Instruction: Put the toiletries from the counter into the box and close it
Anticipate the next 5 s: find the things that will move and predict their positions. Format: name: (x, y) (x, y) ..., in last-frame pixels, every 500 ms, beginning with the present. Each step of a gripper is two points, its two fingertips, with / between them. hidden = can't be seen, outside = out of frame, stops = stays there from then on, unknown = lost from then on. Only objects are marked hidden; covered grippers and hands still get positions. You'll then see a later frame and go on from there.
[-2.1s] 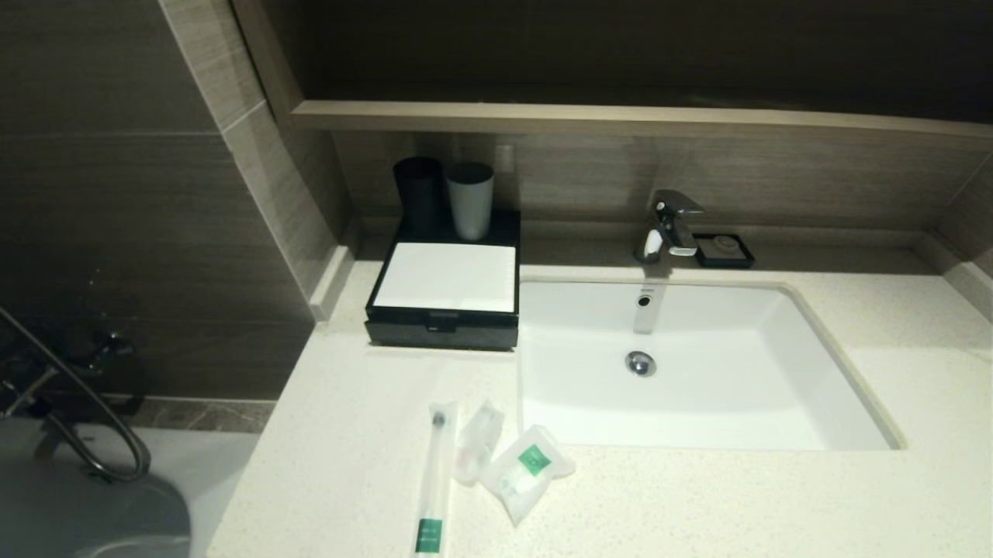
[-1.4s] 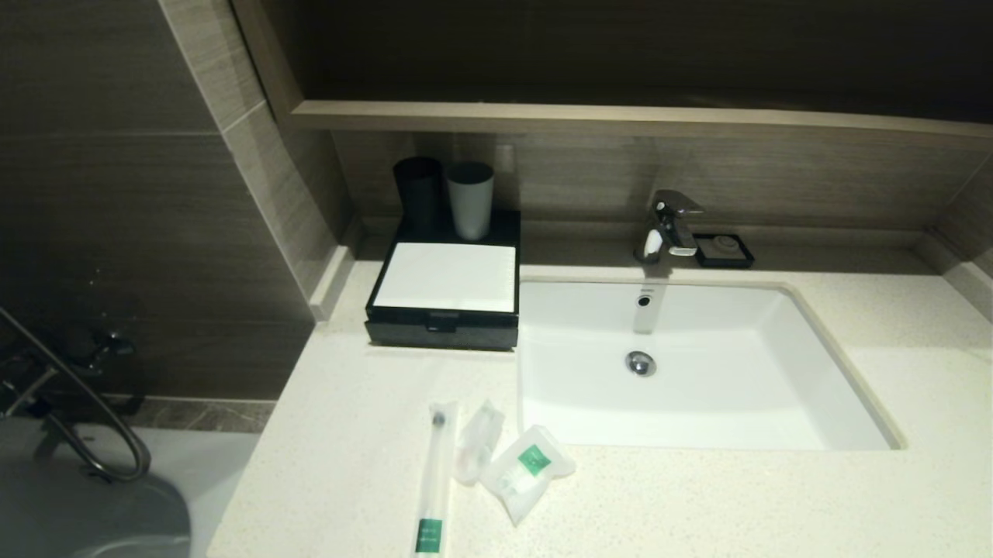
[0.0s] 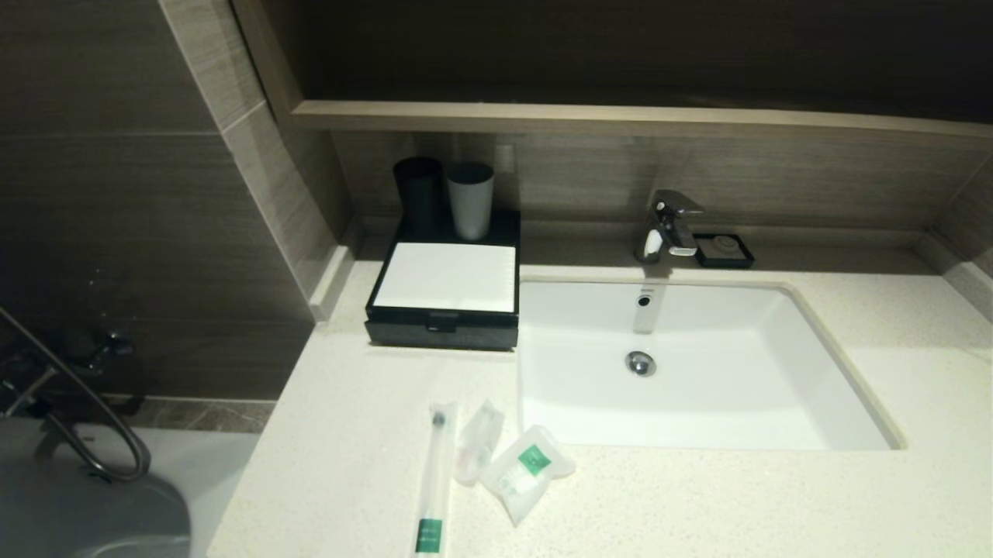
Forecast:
robot's left gripper: outside outside outside/(0, 536) (75, 454)/(78, 454) (171, 408)/(173, 408) (274, 402)/(276, 402) (337, 378)/(339, 378) (391, 345)/(393, 345) (416, 343)/(418, 343) (422, 341)/(424, 341) (424, 336)/(426, 336)

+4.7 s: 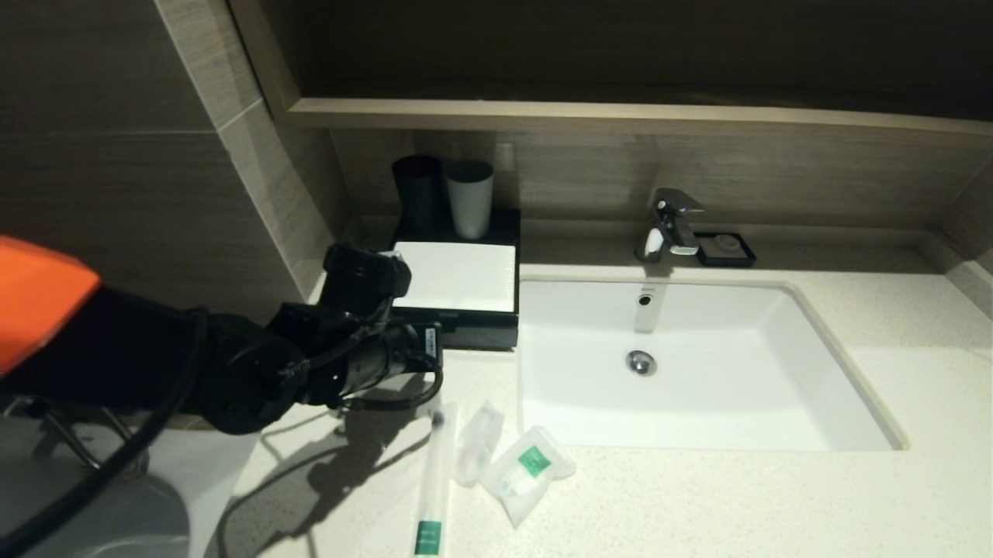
robot's left gripper: (422, 341)/(424, 341) (426, 332)/(428, 332) (427, 330)/(429, 330) (429, 327)/(431, 327) (431, 330)/(433, 330) (437, 324)/(439, 324) stops

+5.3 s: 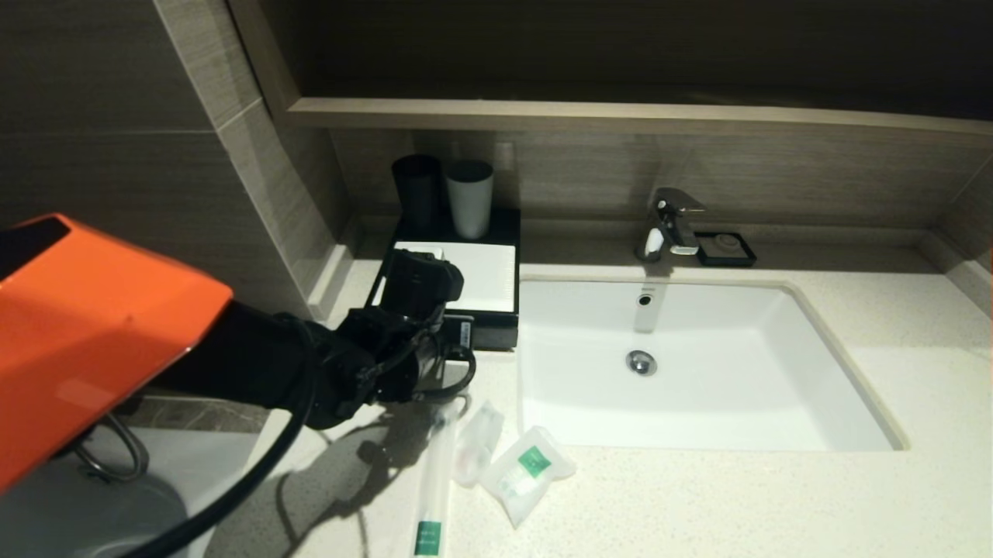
black box drawer: (444, 307) (444, 307) (444, 307) (444, 307) (443, 309) (442, 312) (441, 317) (440, 325) (438, 332) stops
robot's left gripper: (442, 323)/(444, 323) (442, 324)/(444, 324) (443, 324)/(445, 325) (443, 321)/(445, 321) (442, 322)/(443, 322) (439, 327)/(441, 328) (435, 334)/(436, 334) (426, 343)/(428, 343) (417, 352)/(419, 352) (412, 357)/(414, 357) (408, 357)/(410, 357)

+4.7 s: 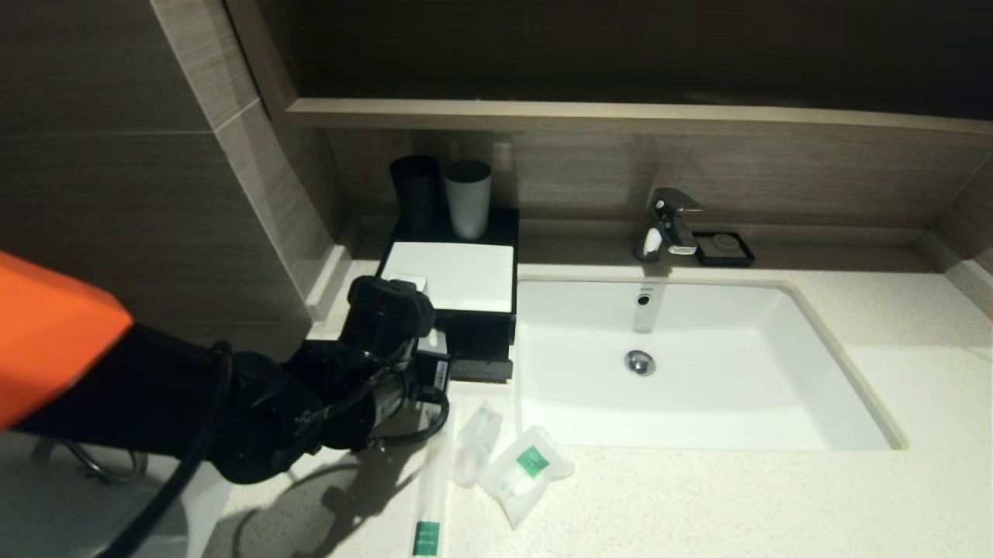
robot's left gripper: (410, 356)/(412, 357) (407, 359)/(409, 359) (408, 344)/(410, 345) (417, 326)/(419, 327) (409, 324)/(411, 324) (396, 326)/(398, 326) (391, 332)/(393, 333) (384, 335)/(386, 335) (382, 345)/(384, 345) (377, 353)/(379, 354) (370, 360)/(372, 361)

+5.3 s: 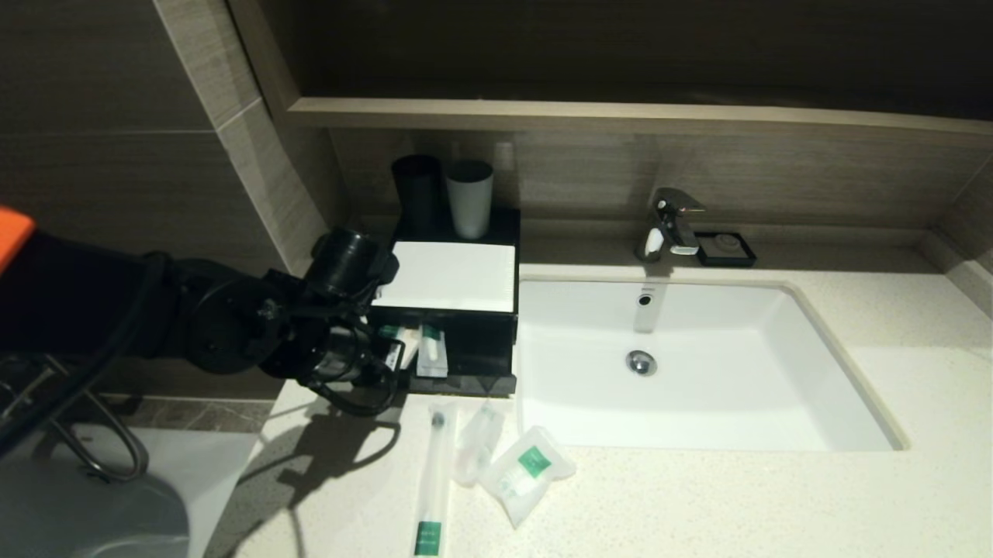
robot's left gripper: (369, 361)/(371, 361) (366, 369)/(368, 370) (362, 371)/(364, 371) (360, 358)/(362, 359) (354, 332)/(356, 333) (359, 366)/(361, 366) (389, 408)/(392, 408) (417, 438)/(419, 438) (399, 459)/(456, 469) (381, 476)/(463, 496) (367, 485)/(453, 525)

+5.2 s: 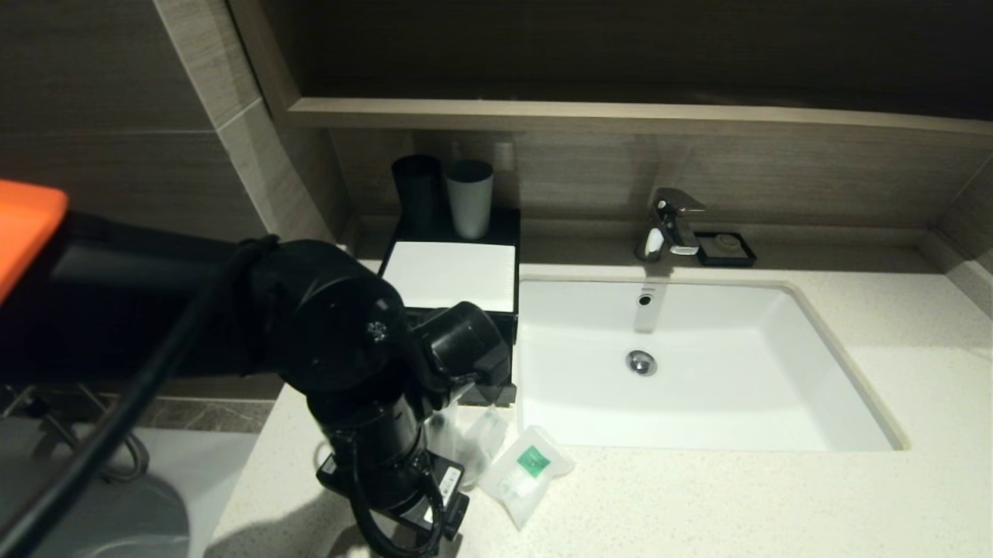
robot's left gripper: (363, 489)/(449, 533) (362, 494)/(448, 544) (367, 493)/(451, 545) (374, 492)/(458, 542) (379, 492)/(462, 541) (379, 495)/(461, 543) (378, 497)/(462, 542) (378, 497)/(463, 540) (378, 501)/(464, 543) (386, 506)/(474, 546) (388, 507)/(475, 544)

